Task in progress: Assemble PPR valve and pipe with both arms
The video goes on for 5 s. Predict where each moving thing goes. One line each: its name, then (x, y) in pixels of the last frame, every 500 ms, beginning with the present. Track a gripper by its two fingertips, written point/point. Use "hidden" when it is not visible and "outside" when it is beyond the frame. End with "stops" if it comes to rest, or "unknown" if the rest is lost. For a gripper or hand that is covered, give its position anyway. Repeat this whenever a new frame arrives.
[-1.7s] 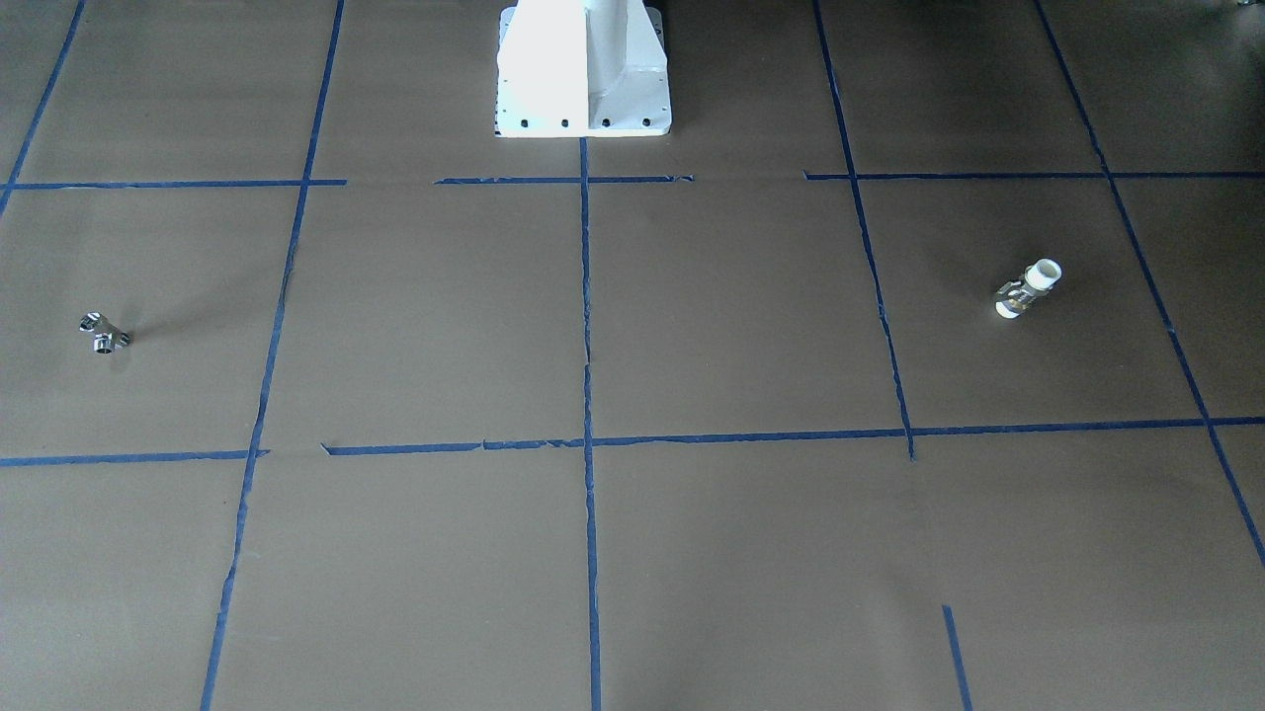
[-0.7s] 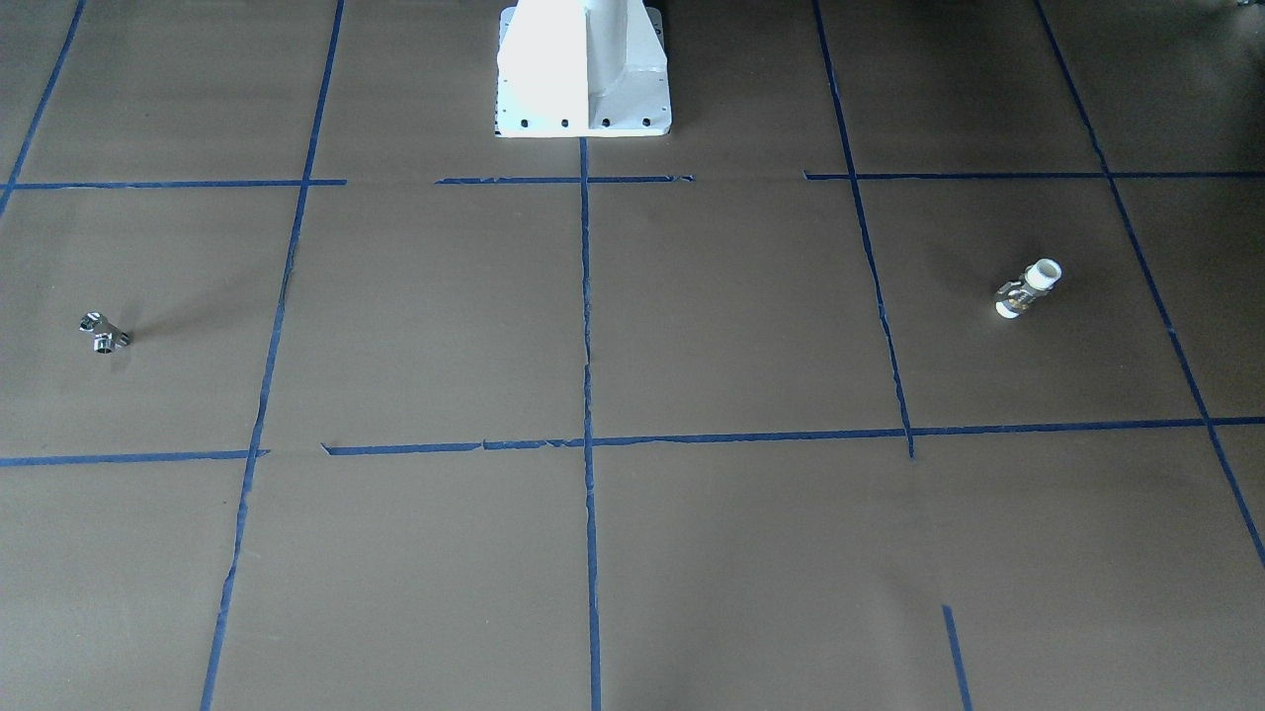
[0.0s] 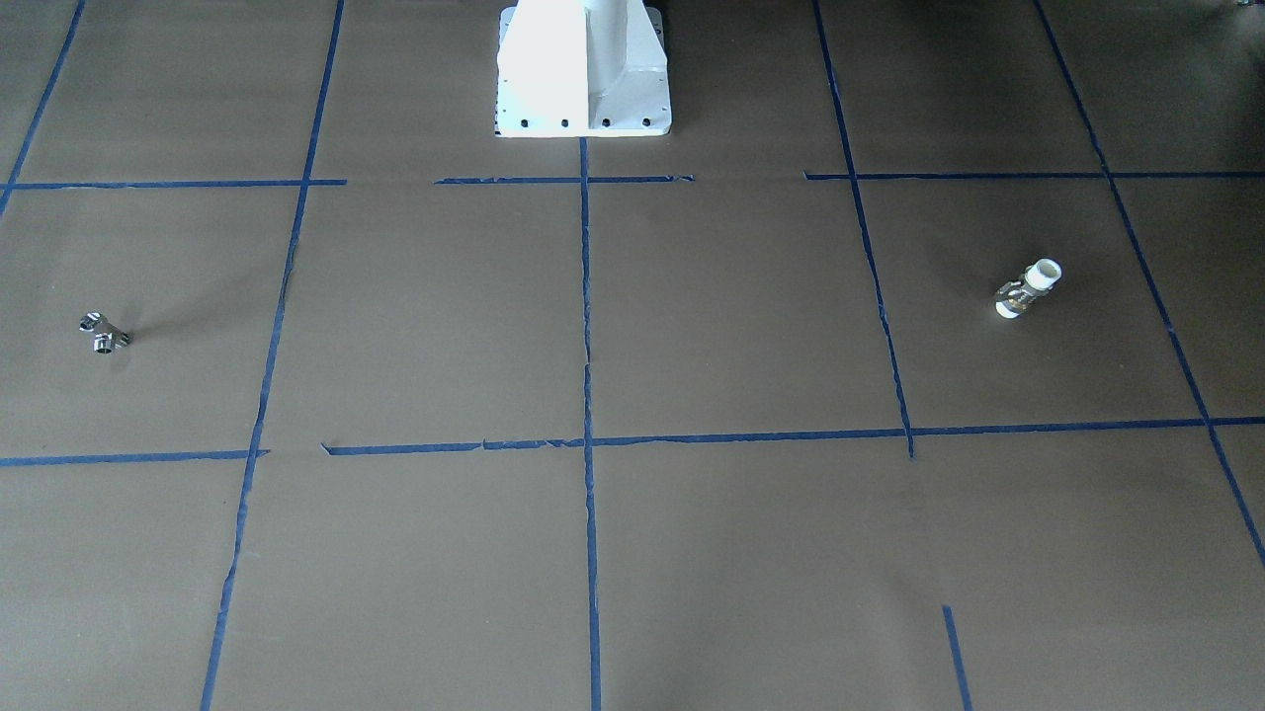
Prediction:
white PPR valve: (1028, 288) (1028, 288) (1028, 288) (1028, 288) (1028, 288) (1028, 288) (1019, 291) (992, 299) (965, 307) (861, 313) (717, 317)
robot's left gripper: outside outside/(1236, 171) (1203, 216)/(1135, 203) (1120, 244)/(1052, 235) (1078, 265)/(1012, 256) (1073, 275)/(1007, 266) (1074, 279)/(1015, 272) (1057, 281)/(1027, 277) (1025, 289)/(998, 286) (829, 288)/(802, 284) (657, 297)/(629, 295)

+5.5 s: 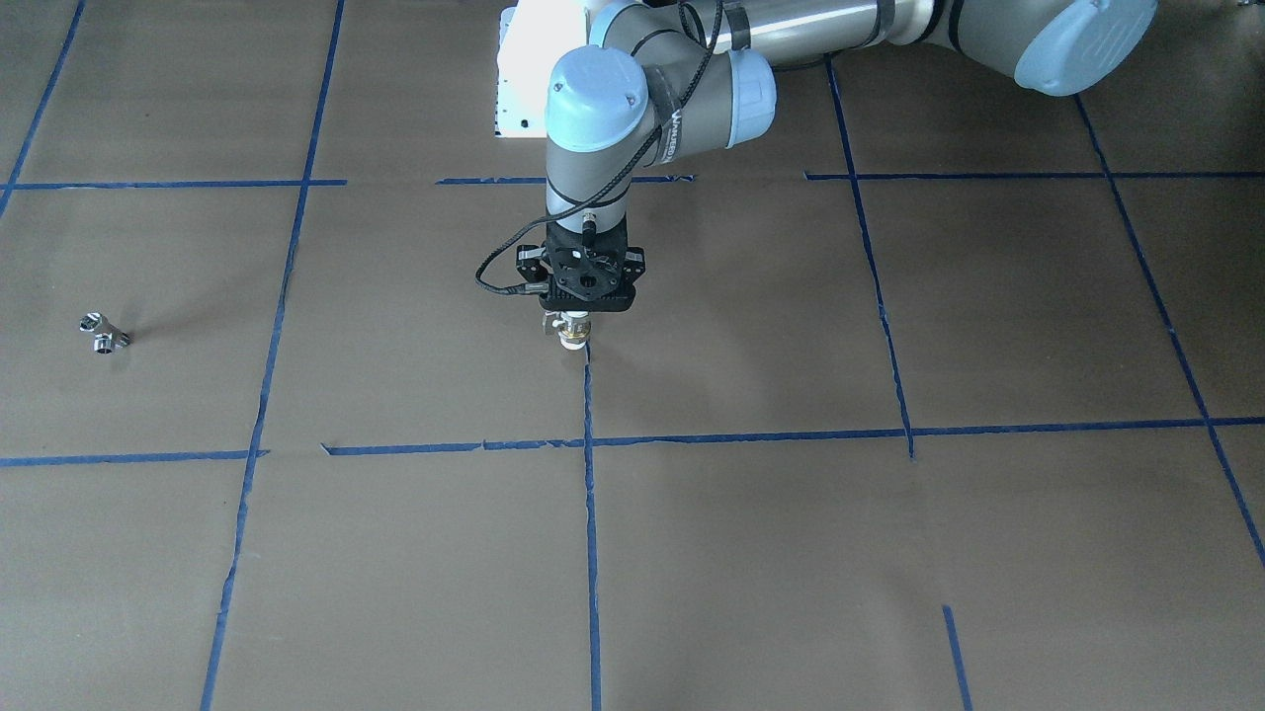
robot's left gripper: (593, 305)/(566, 305) (596, 303)/(569, 303) (599, 303)/(572, 303) (601, 303)/(574, 304) (613, 303)/(566, 305) (621, 299)/(552, 300) (635, 272)/(564, 268) (649, 259)/(578, 253) (653, 257)/(581, 251) (664, 253)/(593, 247) (665, 252)/(593, 245)
robot's right gripper: outside outside outside outside outside outside outside (36, 274)/outside (101, 298)/(35, 308) (131, 315)/(65, 325) (137, 320)/(78, 330)

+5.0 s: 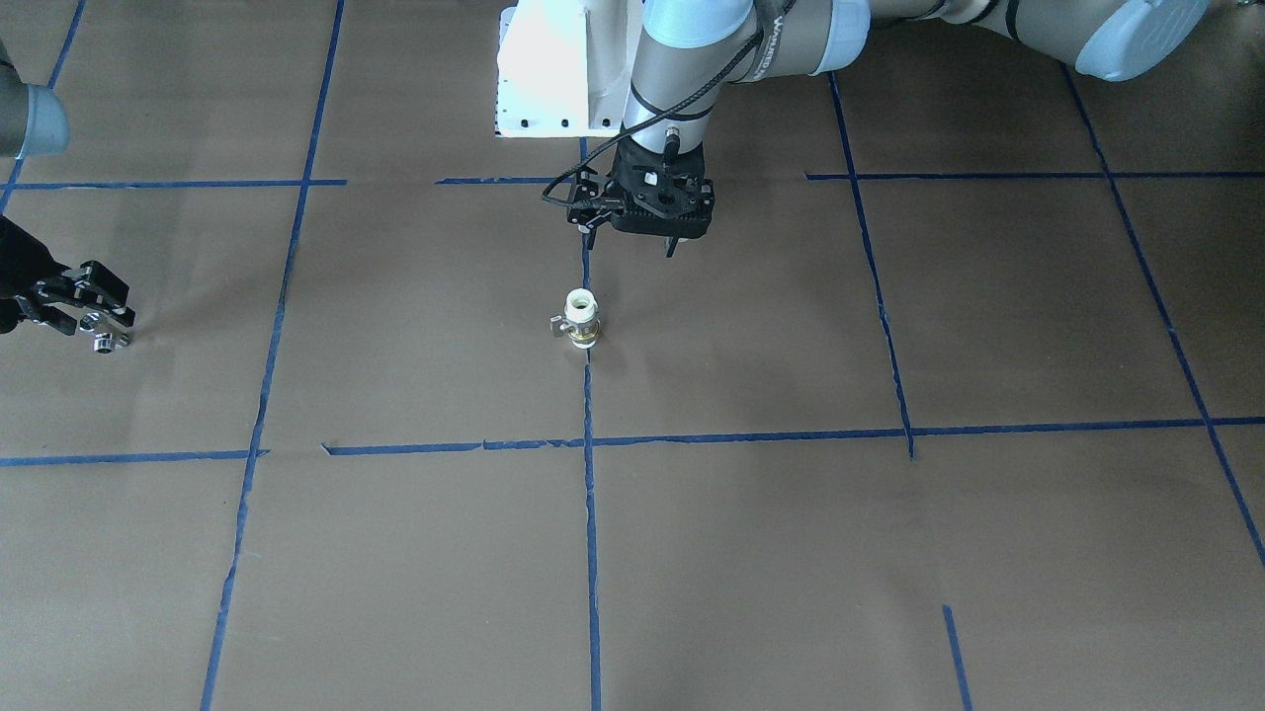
chrome pipe fitting: (105, 332) (110, 331) (164, 320) (317, 289) (465, 261) (563, 248) (569, 265) (575, 281) (577, 288) stops
robot's left gripper: (665, 252)/(593, 245) (667, 253)/(595, 246) (671, 245)/(599, 237) (694, 228)/(623, 218) (718, 224)/(648, 214) (753, 218)/(684, 210) (766, 217)/(698, 211) stops
robot's right gripper: (137, 320)/(78, 330) (130, 328)/(101, 333) (159, 319)/(140, 323) (322, 289)/(305, 292) (513, 246)/(494, 247) (595, 244)/(575, 241) (606, 272)/(585, 267) (598, 282)/(577, 277) stops

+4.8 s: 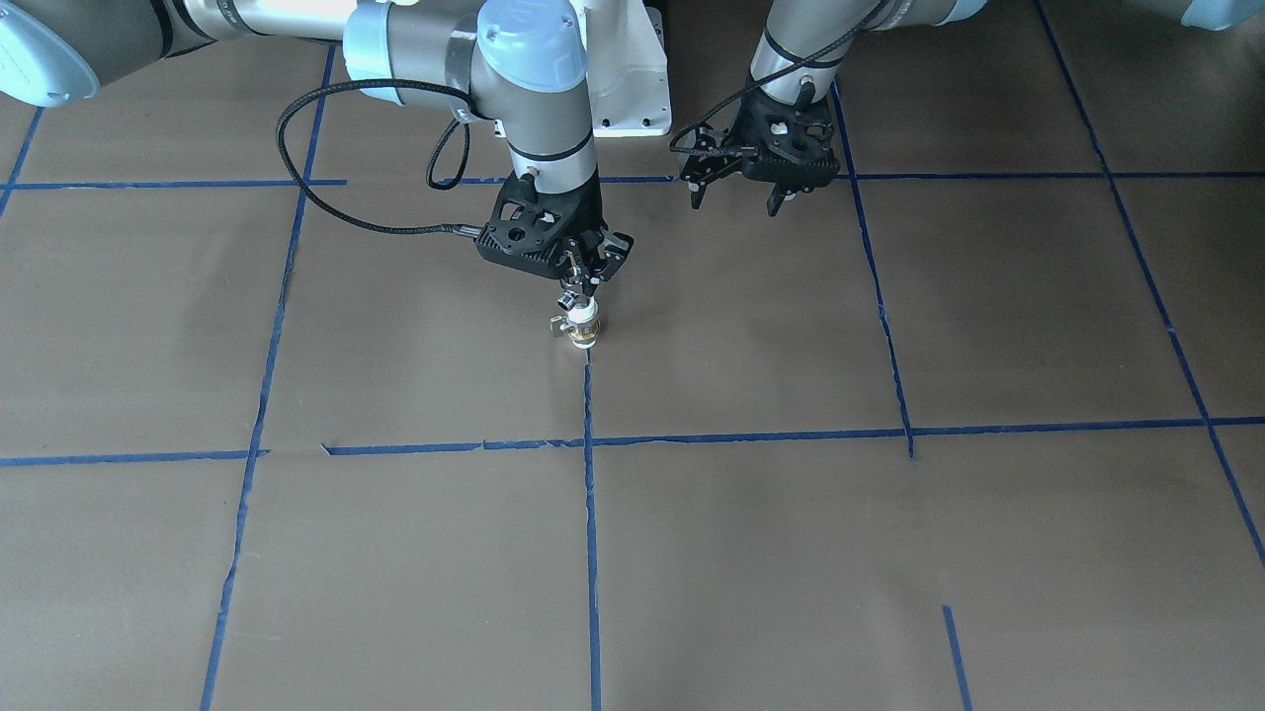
robot's left gripper: (766, 213)/(697, 206) (766, 212)/(697, 205) (766, 208)/(696, 200) (802, 201)/(731, 193) (898, 197)/(824, 188) (1021, 193)/(944, 180) (1168, 186)/(1085, 167) outside/(1226, 175) outside/(1246, 158) outside outside/(1263, 151)
robot's right gripper: (593, 289)/(573, 283) (598, 292)/(565, 283) (608, 271)/(539, 254) (465, 207)/(395, 200) (266, 202)/(190, 205) (62, 211)/outside outside outside stops

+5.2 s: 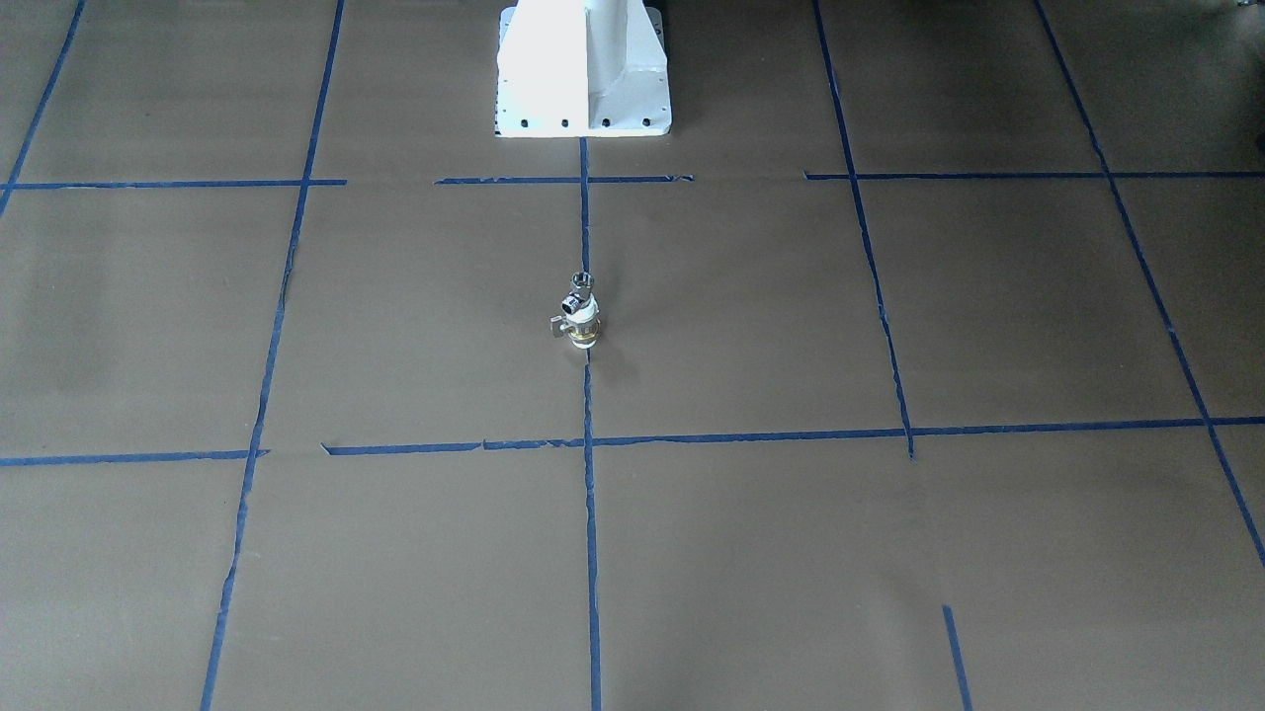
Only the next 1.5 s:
robot's left gripper: outside/(1261, 147) outside/(1250, 119) outside/(1263, 113) outside

